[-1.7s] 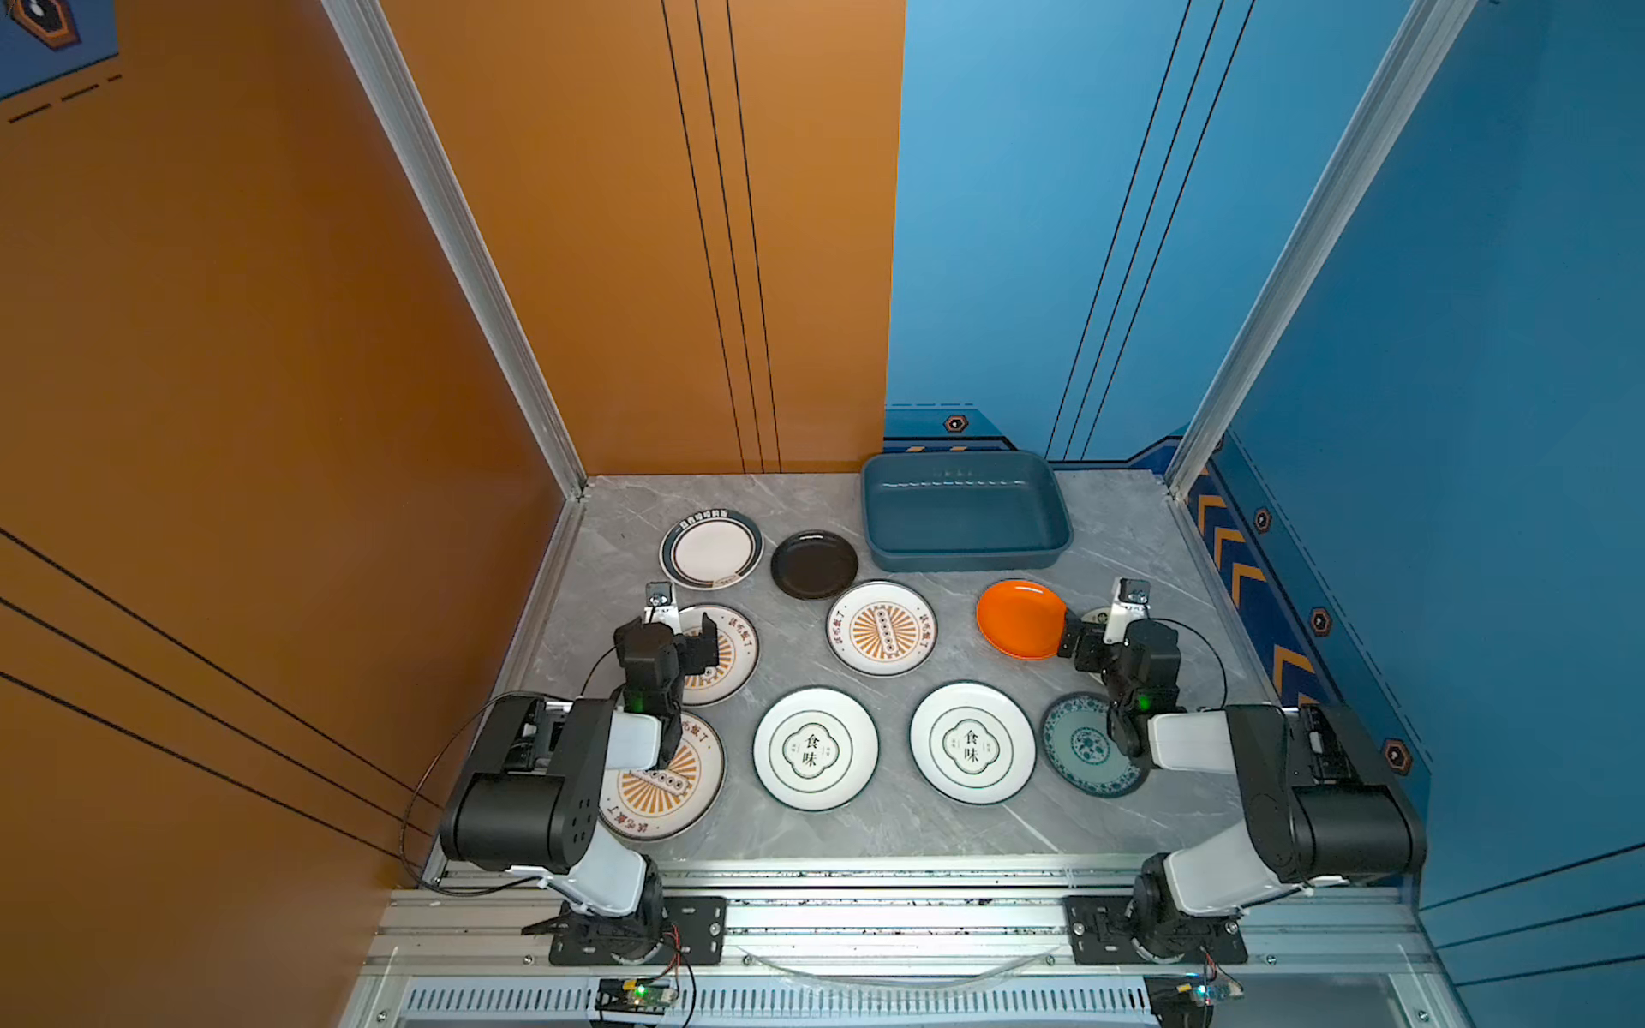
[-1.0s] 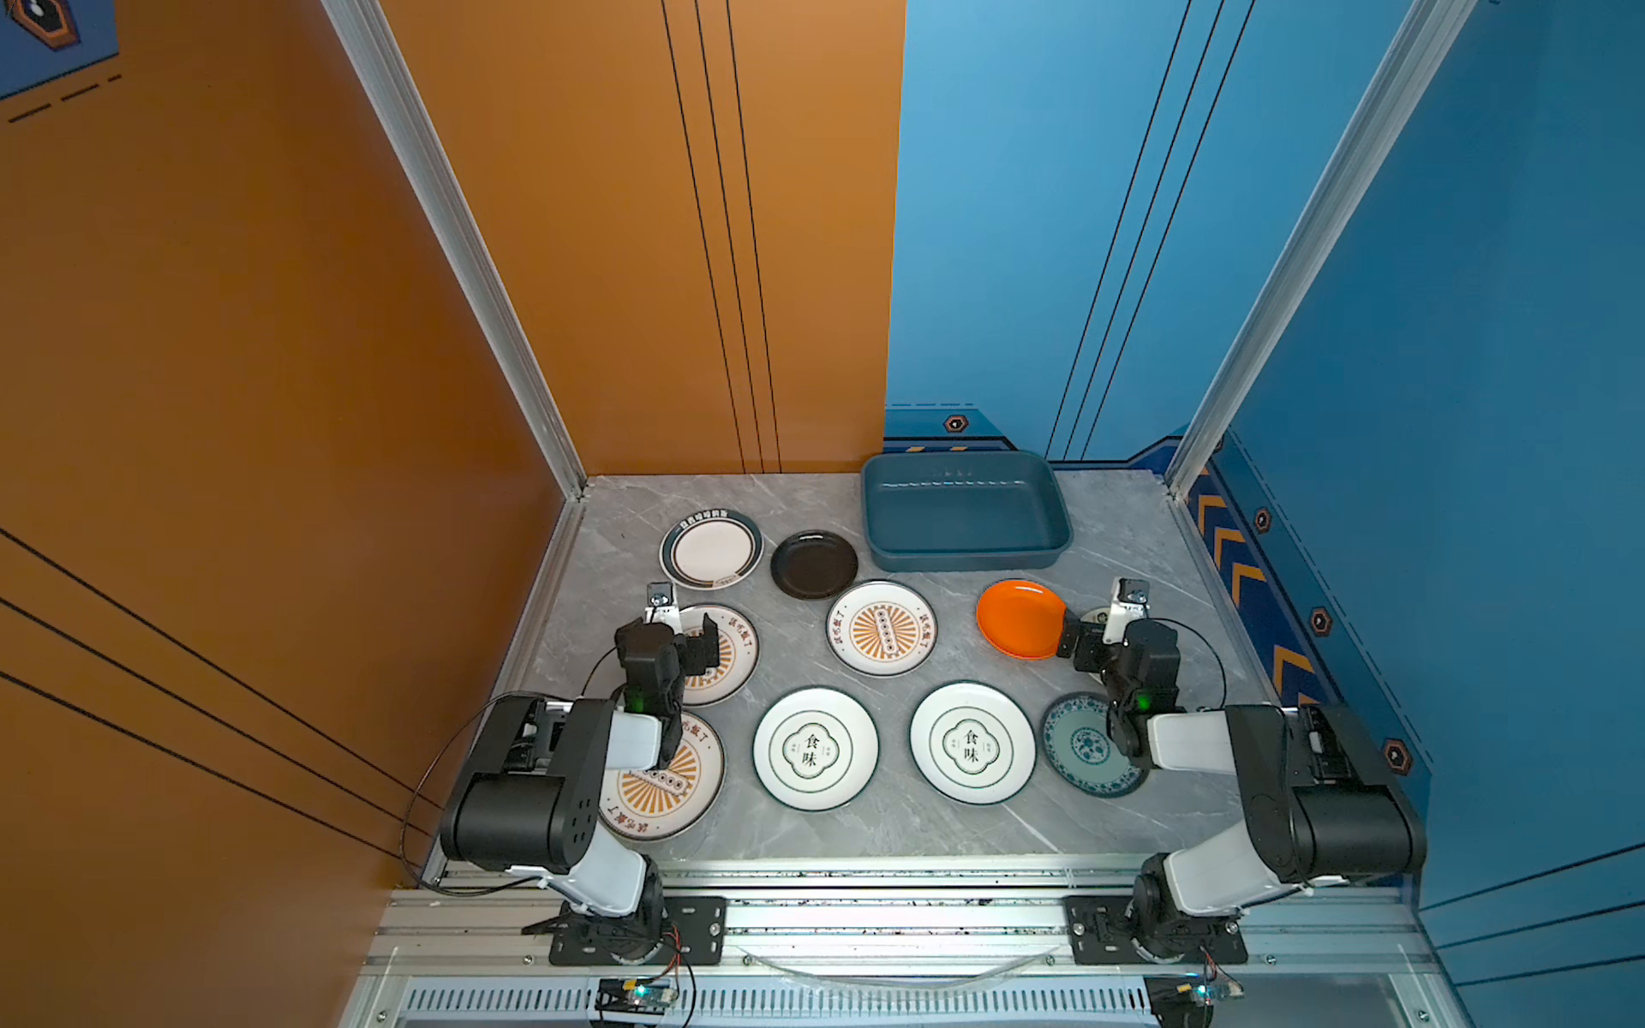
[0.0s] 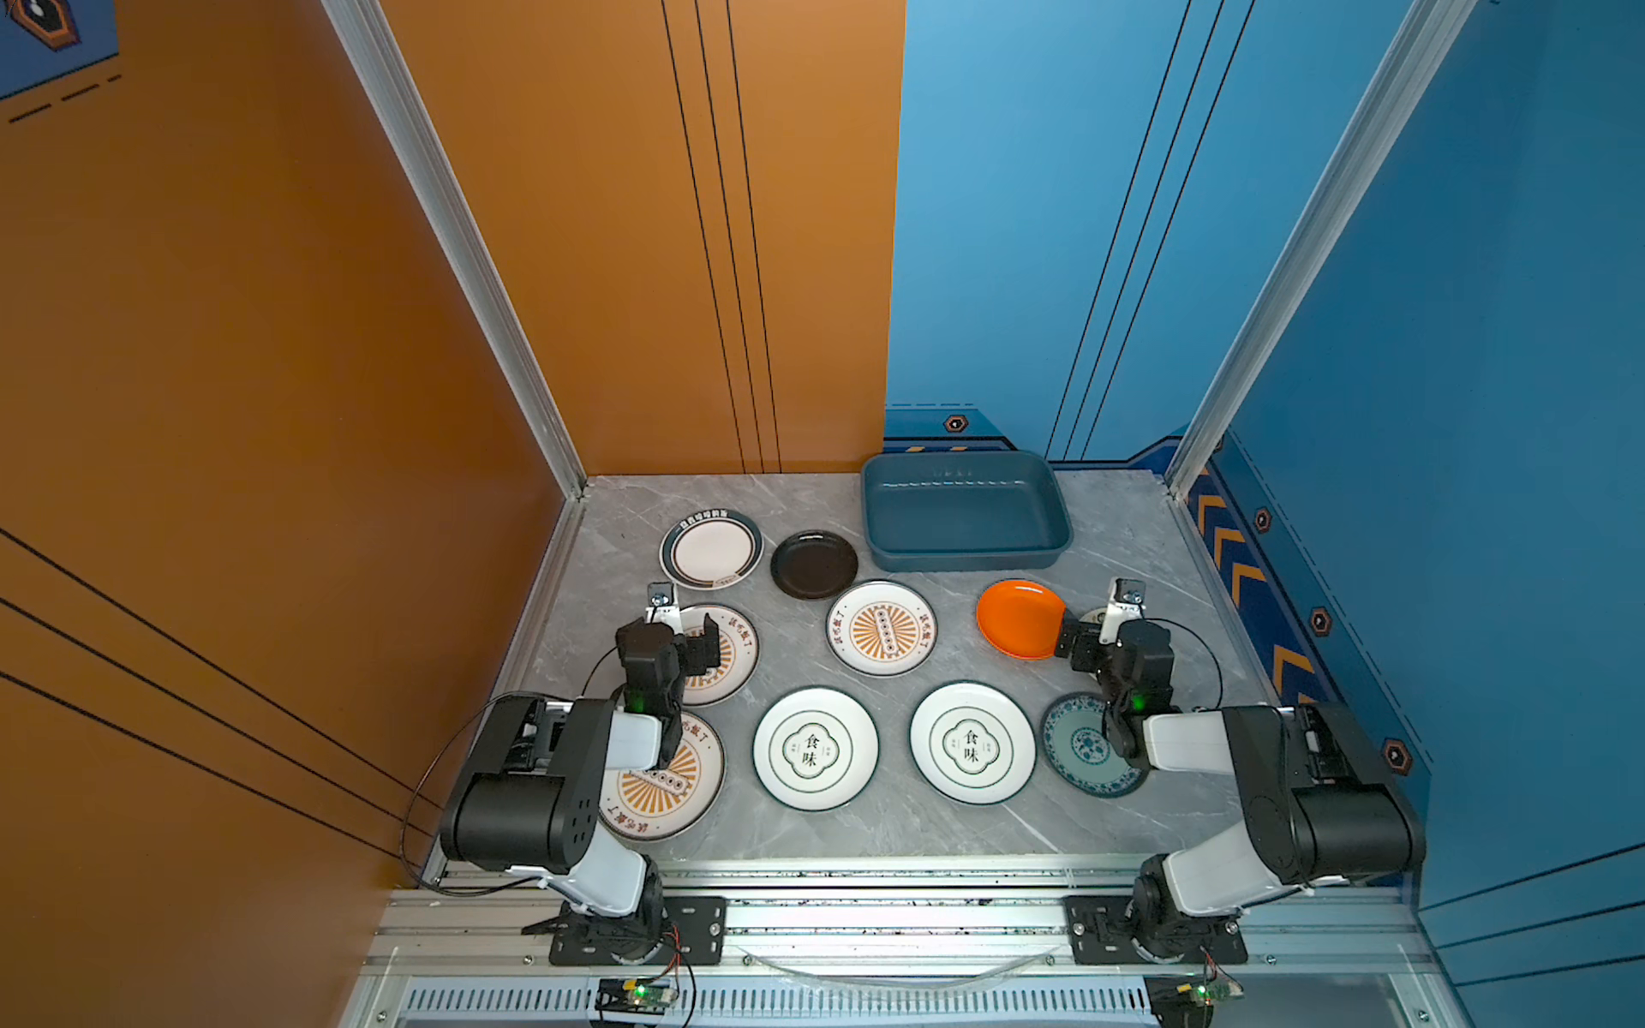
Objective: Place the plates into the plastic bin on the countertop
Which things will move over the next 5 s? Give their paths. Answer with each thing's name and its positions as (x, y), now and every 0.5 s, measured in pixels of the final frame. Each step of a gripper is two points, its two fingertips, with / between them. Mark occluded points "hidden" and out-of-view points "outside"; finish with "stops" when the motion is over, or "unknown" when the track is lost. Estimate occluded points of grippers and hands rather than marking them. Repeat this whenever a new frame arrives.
robot's left gripper: (645, 620)/(707, 618) (647, 590)/(713, 586) (698, 614)/(753, 603) (710, 637)/(762, 624) (719, 645)/(770, 630) (732, 645)/(780, 631) (757, 647)/(802, 634) (786, 645)/(825, 631) (822, 634)/(844, 625) (843, 623)/(846, 620) (852, 622)/(854, 620)
robot's right gripper: (1067, 614)/(1130, 621) (1105, 543)/(1167, 569) (994, 615)/(1026, 628) (952, 632)/(971, 643) (931, 630)/(948, 639) (922, 628)/(929, 632) (921, 626)/(923, 627) (930, 615)/(931, 616) (919, 623)/(920, 624) (918, 629)/(919, 630) (902, 621)/(911, 631)

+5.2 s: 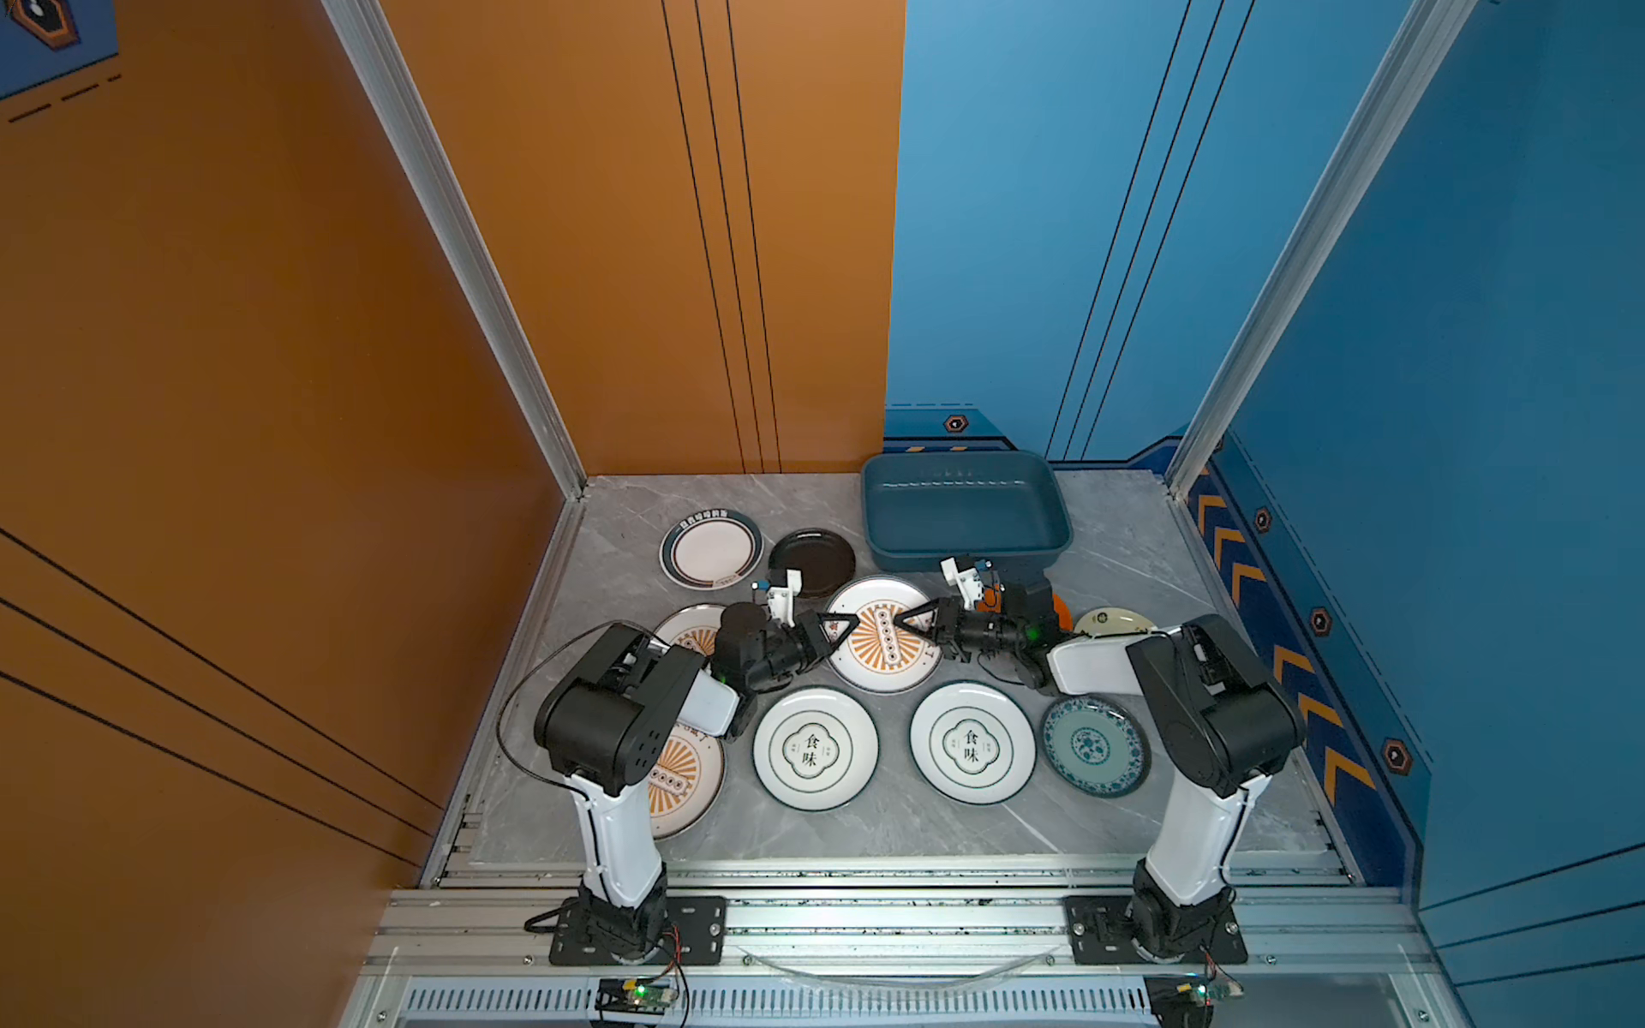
white plate with orange sunburst: (882, 635) (882, 627) (913, 600) (951, 505) (945, 489) (928, 511) stops
robot's left gripper: (857, 623)/(859, 621) (855, 619)/(858, 616) (838, 617)/(872, 611) (732, 603)/(789, 595) (646, 662)/(704, 632) (631, 675)/(686, 640) (625, 693)/(678, 656) (624, 691)/(676, 653) (618, 694)/(671, 655) (619, 697)/(661, 660) (630, 688)/(660, 658)
robot's right gripper: (894, 621)/(901, 629) (896, 620)/(898, 623) (925, 593)/(928, 595) (975, 489)/(978, 492) (965, 480)/(968, 484) (946, 508)/(949, 512) (937, 506)/(946, 518) (941, 506)/(960, 522) (953, 519)/(981, 525) (962, 477)/(991, 483) (877, 562)/(899, 567)

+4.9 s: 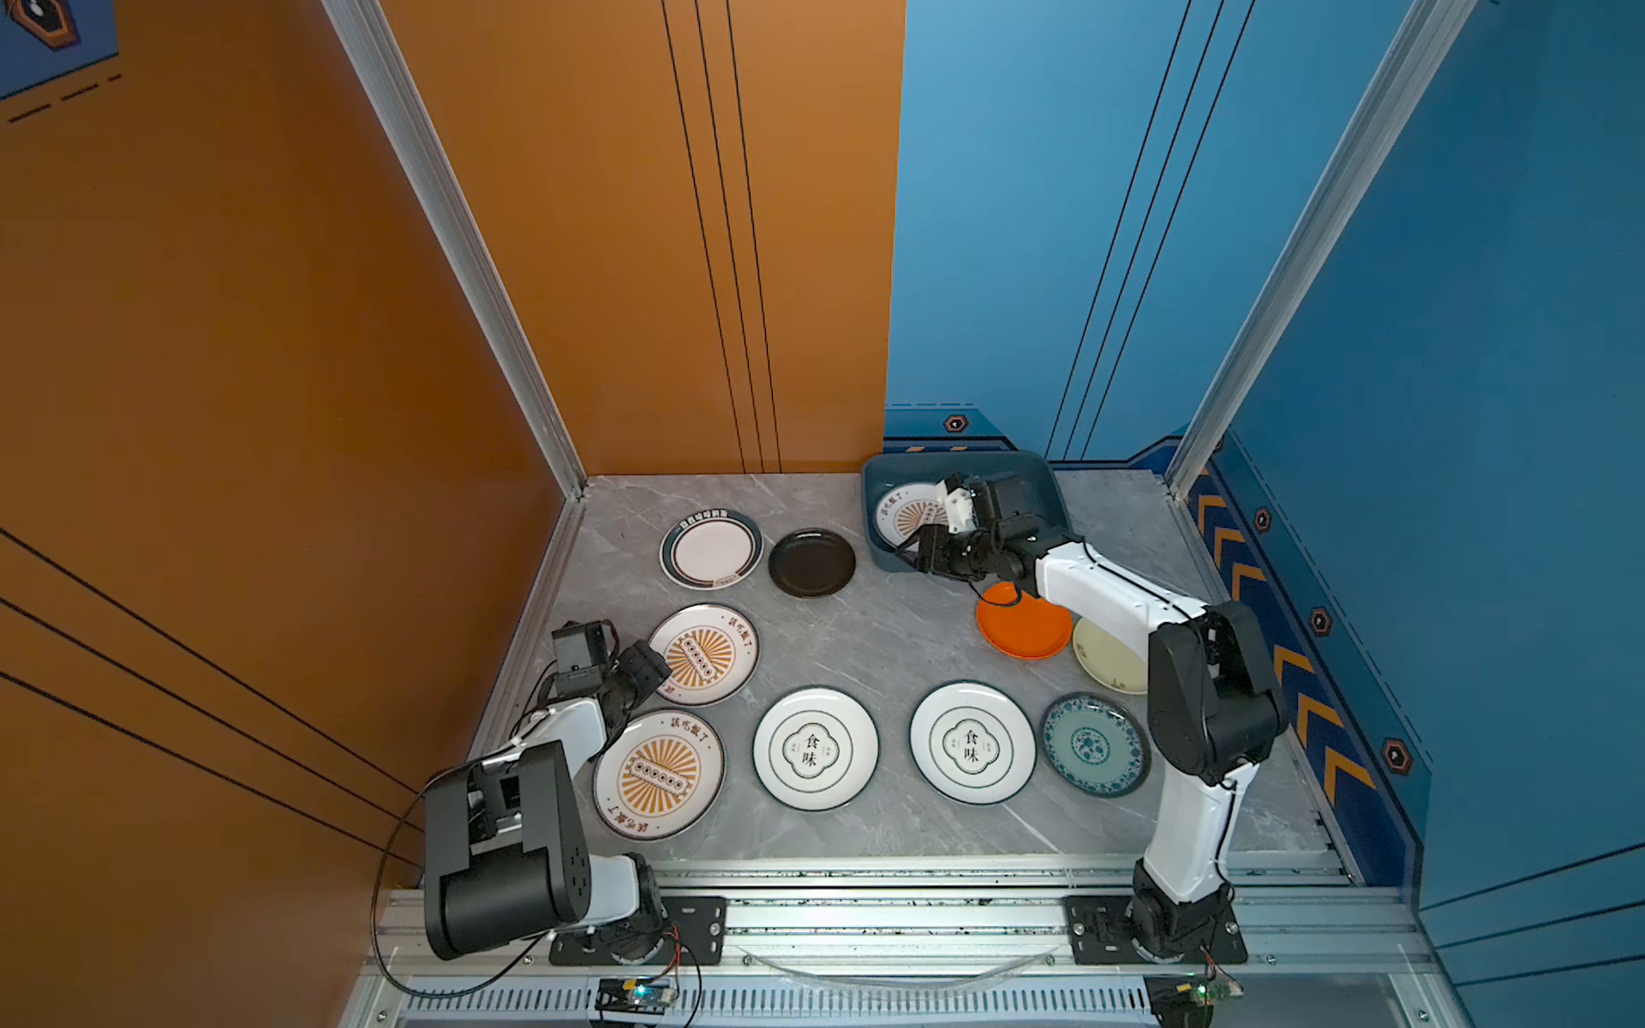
white plate with orange sunburst: (702, 653) (702, 653) (712, 645) (719, 636) (744, 633) (769, 620) (791, 612) (811, 607) (817, 604) (871, 544) (940, 478)
robot's left gripper: (627, 692)/(660, 658) (644, 676)/(662, 657) (657, 664)/(661, 659) (665, 654)/(667, 651) (691, 642)/(693, 640) (709, 629)/(711, 627) (737, 615)/(739, 614) (756, 610)/(758, 609) (760, 611)/(763, 608) (750, 615)/(787, 592) (749, 612)/(795, 593)
robot's right gripper: (897, 552)/(920, 558) (868, 578)/(889, 585) (871, 588)/(892, 595) (876, 595)/(897, 603) (875, 593)/(894, 603) (861, 592)/(877, 606) (841, 597)/(856, 611) (833, 603)/(839, 613) (837, 604)/(838, 607) (889, 550)/(891, 552) (967, 470)/(970, 473)

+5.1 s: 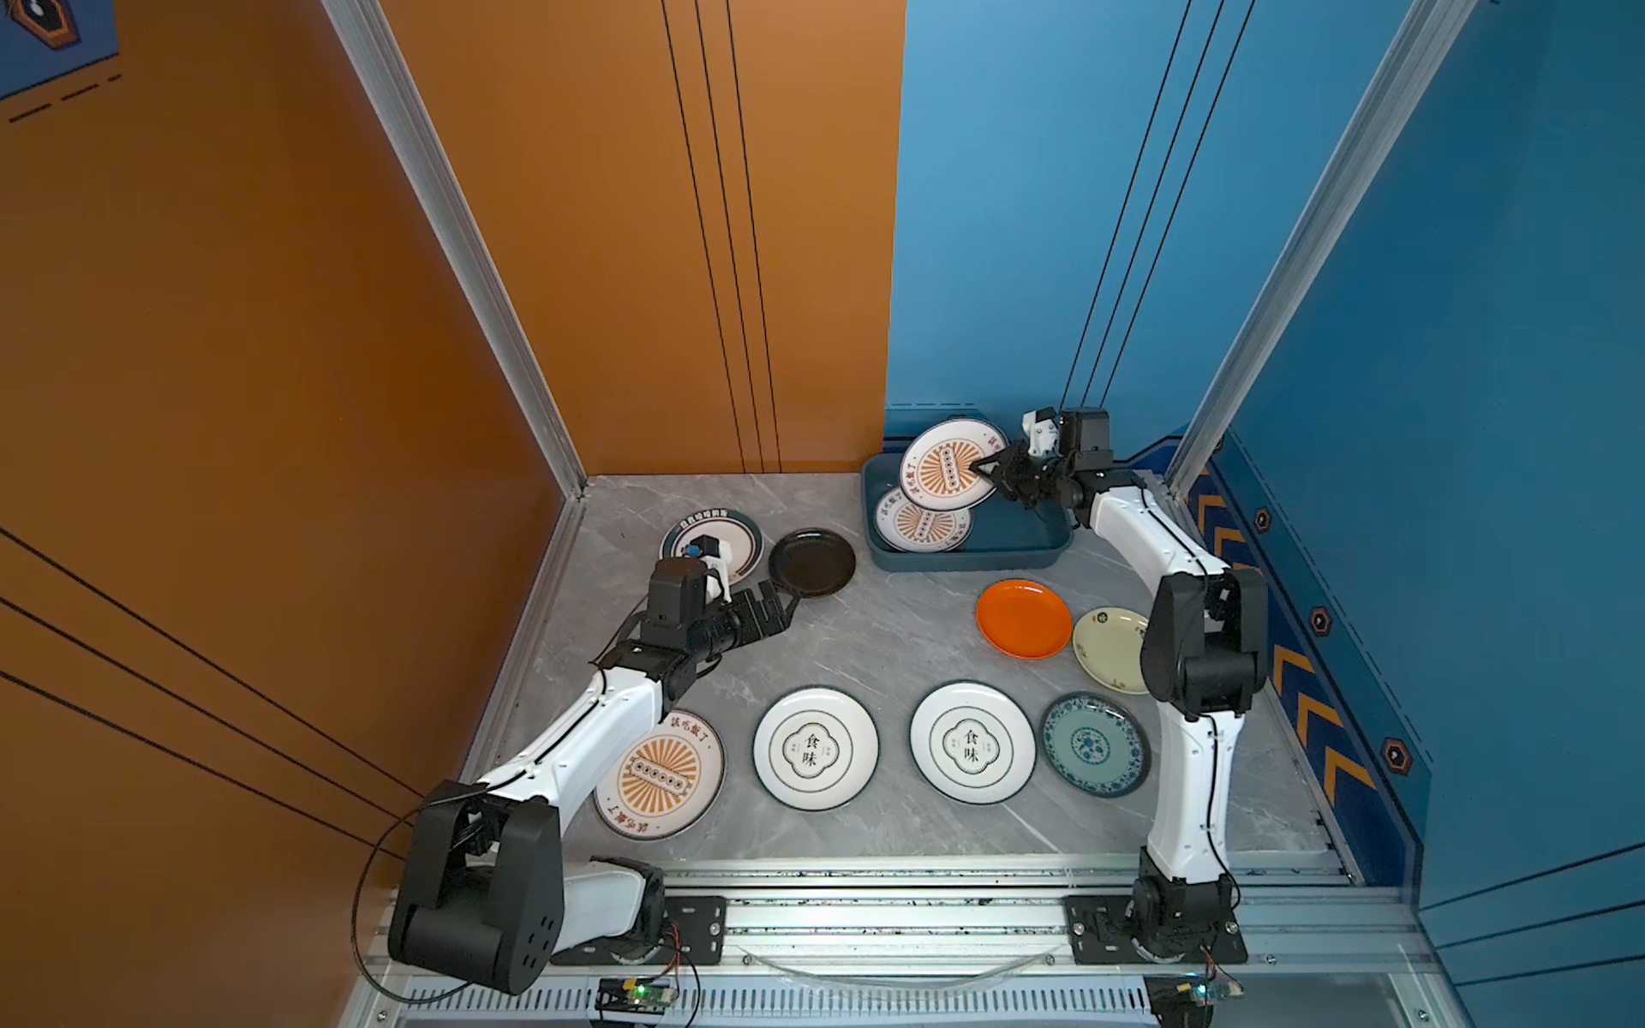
white plate with orange sunburst: (954, 465) (949, 499) (936, 511) stops
robot's left gripper: (751, 612)/(798, 595) (749, 618)/(799, 604) (750, 620)/(799, 606) (751, 621)/(800, 607) (752, 621)/(801, 607) (755, 620)/(804, 608) (759, 625)/(808, 612) (763, 631)/(807, 610) (778, 613)/(808, 593) (782, 596)/(799, 583) (781, 584)/(790, 577)
robot's right gripper: (972, 467)/(974, 470) (966, 500)/(969, 503) (955, 512)/(958, 515) (950, 508)/(957, 518) (948, 511)/(962, 526) (953, 517)/(972, 528) (955, 525)/(975, 535) (972, 493)/(997, 501) (1000, 551)/(1023, 562) stops

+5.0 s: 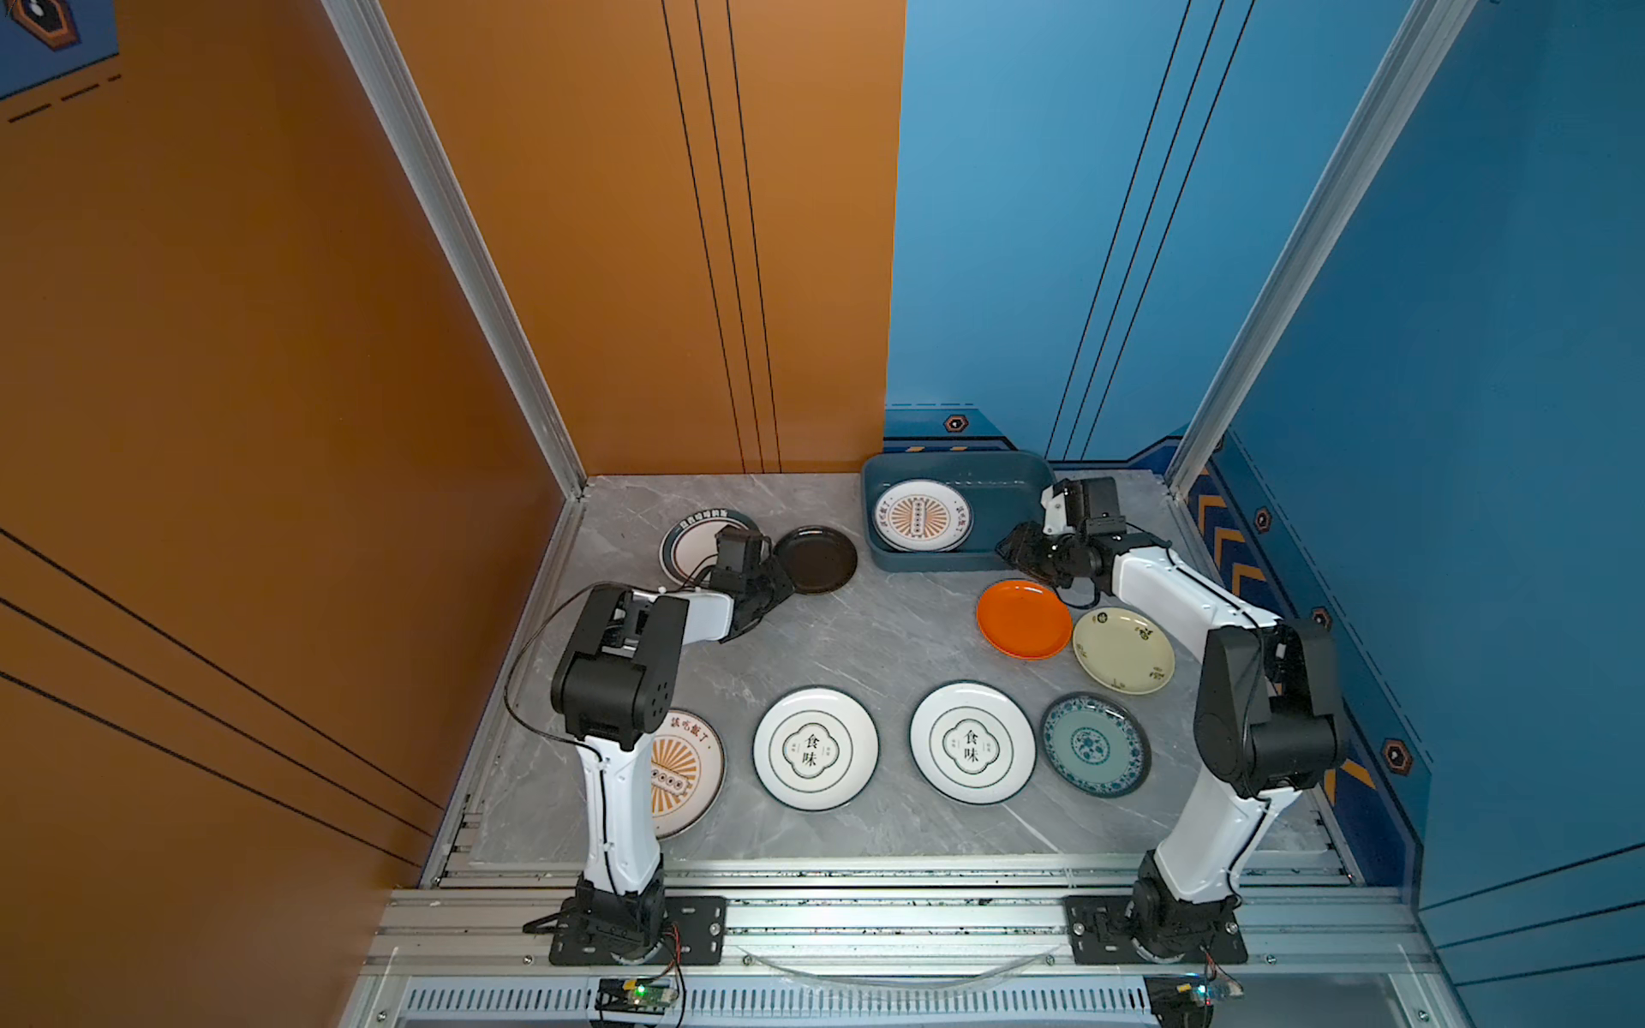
small black plate: (815, 558) (822, 576) (820, 603) (825, 619) (840, 616) (856, 608) (861, 601) (933, 560) (1013, 486) (1017, 503) (1018, 510)
robot's left gripper: (781, 584)/(790, 577) (785, 584)/(788, 582) (779, 621)/(781, 619) (785, 624)/(787, 622) (791, 616)/(793, 614) (813, 607)/(815, 605) (817, 608)/(820, 607) (802, 620)/(844, 604) (788, 616)/(840, 603) (772, 625)/(822, 610) (770, 625)/(820, 610)
robot's right gripper: (996, 549)/(1018, 561) (994, 559)/(1016, 570) (980, 579)/(1002, 590) (912, 589)/(932, 596) (888, 601)/(908, 609) (873, 614)/(890, 622) (876, 606)/(880, 608) (948, 564)/(952, 566) (1026, 492)/(1030, 495) (1030, 503)/(1034, 506) (1029, 518)/(1033, 520)

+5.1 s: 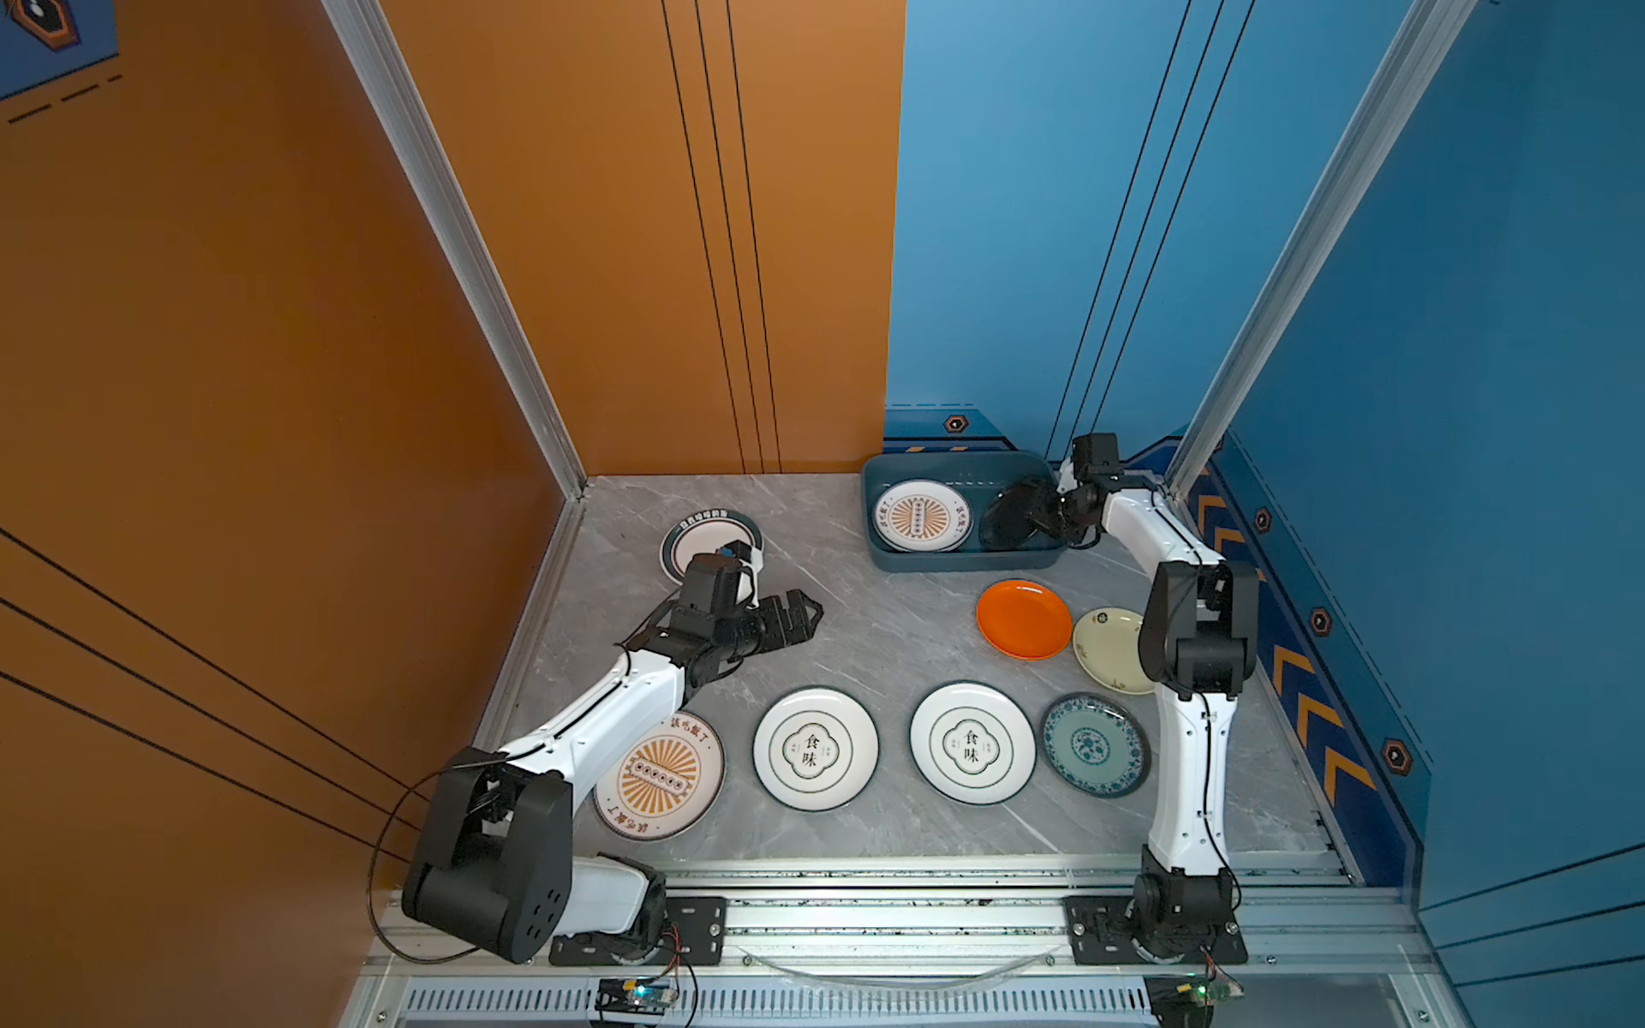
orange plate: (1023, 617) (1023, 617) (1023, 617) (1023, 617) (1023, 617) (1023, 617) (1024, 619) (1026, 622) (1028, 624) (1008, 633) (956, 624)
robot's left gripper: (770, 625)/(820, 610) (772, 628)/(822, 613) (772, 628)/(822, 613) (772, 632)/(822, 617) (820, 641)/(871, 632) (932, 645)/(980, 640) (963, 640)/(1003, 634) (980, 626)/(1000, 621) (983, 624)/(989, 623) (967, 626)/(969, 626) (909, 621)/(911, 620)
robot's right gripper: (1028, 518)/(1033, 521) (1025, 517)/(1040, 527) (1027, 521)/(1045, 532) (1043, 527)/(1063, 537) (1078, 558)/(1102, 570) (1110, 591)/(1134, 606) (1108, 601)/(1131, 617) (1104, 599)/(1125, 616) (1099, 602)/(1119, 619) (1089, 610)/(1109, 627) (1035, 609)/(1056, 630)

